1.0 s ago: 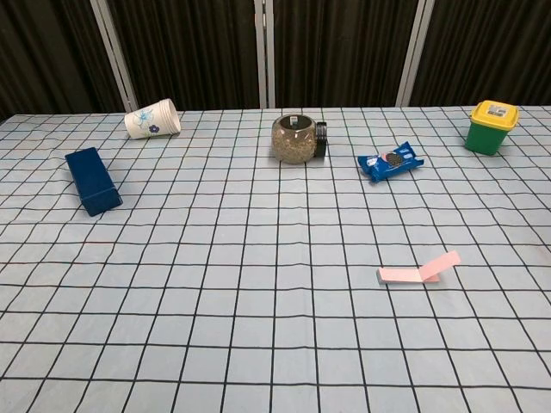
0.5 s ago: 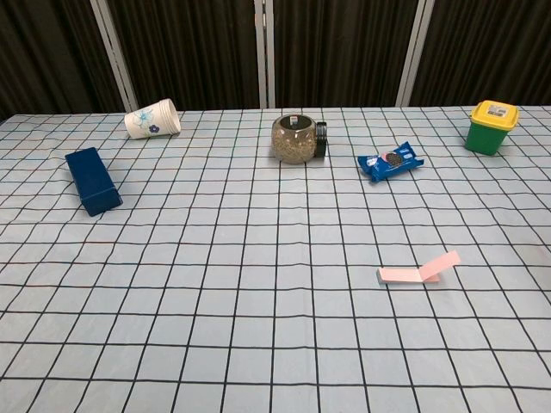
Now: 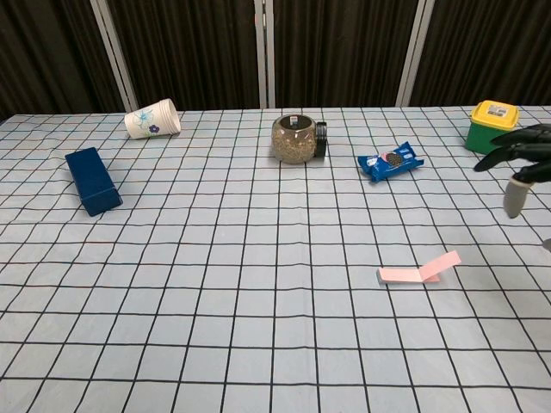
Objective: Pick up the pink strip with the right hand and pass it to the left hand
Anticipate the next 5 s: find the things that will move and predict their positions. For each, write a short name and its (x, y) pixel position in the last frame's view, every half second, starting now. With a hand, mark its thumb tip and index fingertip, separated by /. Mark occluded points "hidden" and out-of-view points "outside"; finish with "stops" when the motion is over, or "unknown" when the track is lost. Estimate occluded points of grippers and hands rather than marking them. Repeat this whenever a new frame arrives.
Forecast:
pink paper strip: (422, 271) (422, 271) (422, 271) (422, 271) (422, 271) (421, 274) (399, 236) (347, 184) (281, 146) (269, 155) (266, 152)
pink and blue sticky note pad: (408, 276) (408, 276) (408, 276) (408, 276) (408, 276) (416, 278) (396, 244) (347, 195) (282, 169) (269, 178) (266, 176)
left robot hand: outside outside outside outside outside outside outside outside (109, 195)/(127, 151) (182, 209)/(188, 172) (239, 223)/(238, 188)
right robot hand: (543, 244)/(512, 216) (486, 258)/(464, 245) (468, 268)/(448, 257) (451, 269)/(432, 260) (449, 264)/(440, 263) (445, 259)/(439, 262) (412, 206)/(406, 209) (355, 146)/(349, 149) (284, 112)/(278, 116) (271, 122)/(265, 127) (270, 118)/(264, 122)

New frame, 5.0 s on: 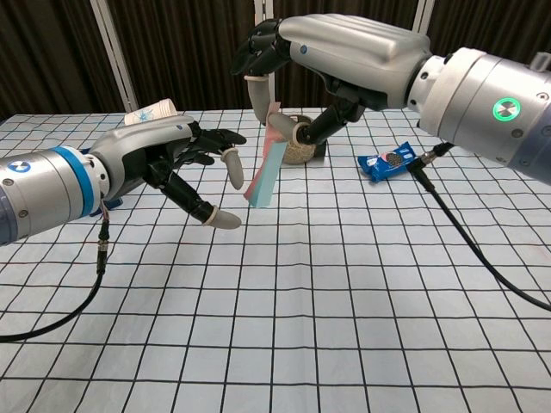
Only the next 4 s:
pink paper strip: (266, 152) (265, 149) (268, 147) (268, 146) (269, 141) (288, 126) (373, 99) (458, 153) (511, 204)
pink and blue sticky note pad: (266, 176) (265, 174) (268, 172) (266, 169) (263, 167) (253, 166) (202, 180) (158, 201) (196, 250)
left robot hand: (239, 223)/(238, 188) (262, 216)/(256, 178) (266, 204)/(259, 177) (262, 192)/(257, 177) (259, 185)/(254, 174) (248, 185)/(243, 175) (200, 195)/(197, 180) (140, 203)/(148, 162) (109, 194)/(121, 108)
right robot hand: (270, 118)/(264, 122) (268, 116)/(263, 121) (271, 116)/(265, 122) (272, 117)/(266, 123) (275, 116)/(269, 121) (295, 104)/(289, 108) (367, 87)/(360, 91) (449, 143)/(431, 126) (490, 195)/(425, 98)

